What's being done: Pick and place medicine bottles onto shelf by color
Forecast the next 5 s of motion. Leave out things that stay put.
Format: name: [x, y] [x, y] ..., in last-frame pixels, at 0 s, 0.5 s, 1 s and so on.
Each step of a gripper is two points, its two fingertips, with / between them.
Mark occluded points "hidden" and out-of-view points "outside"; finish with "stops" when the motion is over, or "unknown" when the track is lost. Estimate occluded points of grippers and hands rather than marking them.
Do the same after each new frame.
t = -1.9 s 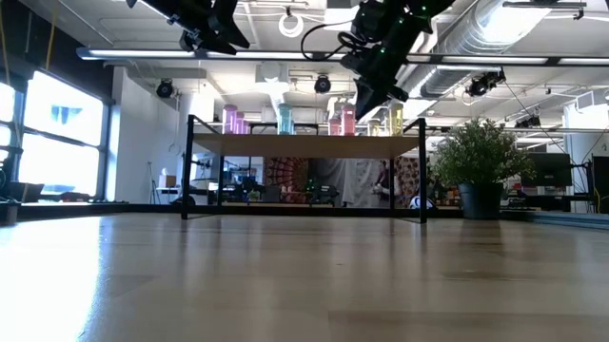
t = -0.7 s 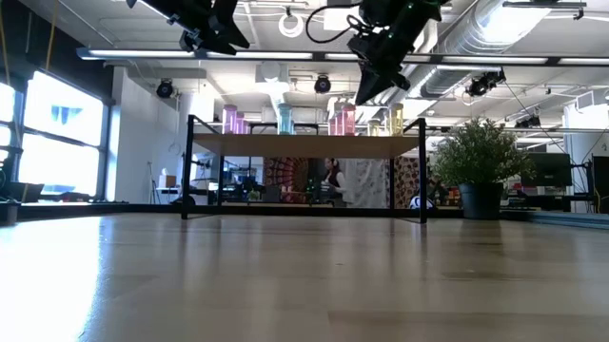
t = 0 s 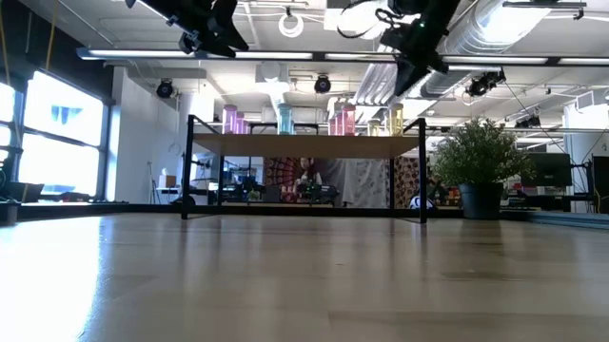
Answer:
robot's right gripper: [395, 96]/[395, 96] [410, 102]/[410, 102] [409, 110]/[409, 110] [405, 119]/[405, 119] [399, 115]/[399, 115] [397, 115]/[397, 115] [394, 119]/[394, 119] [390, 125]/[390, 125] [394, 119]/[394, 119] [395, 93]/[395, 93] [400, 95]/[400, 95]

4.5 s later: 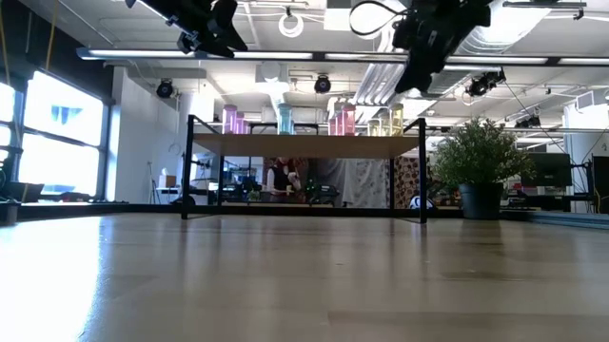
robot's left gripper: [234, 56]/[246, 51] [234, 56]/[246, 51] [234, 56]/[246, 51] [234, 56]/[246, 51] [234, 56]/[246, 51] [234, 53]/[245, 46] [221, 41]/[226, 27] [186, 47]/[183, 28] [165, 64]/[159, 44] [170, 94]/[164, 75] [171, 109]/[167, 90]
robot's right gripper: [395, 93]/[395, 93] [400, 95]/[400, 95] [400, 104]/[400, 104] [398, 109]/[398, 109] [395, 116]/[395, 116] [384, 93]/[384, 93] [352, 58]/[352, 58] [339, 21]/[339, 21] [339, 13]/[339, 13] [354, 33]/[354, 33] [363, 49]/[363, 49]

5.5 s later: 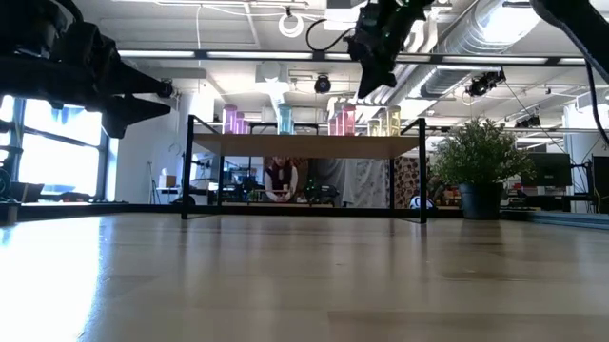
robot's right gripper: [359, 97]/[359, 97] [356, 114]/[356, 114] [363, 122]/[363, 122] [368, 124]/[368, 124] [353, 91]/[353, 91] [363, 57]/[363, 57] [417, 31]/[417, 31] [474, 44]/[474, 44] [479, 80]/[479, 80] [467, 99]/[467, 99] [466, 106]/[466, 106]

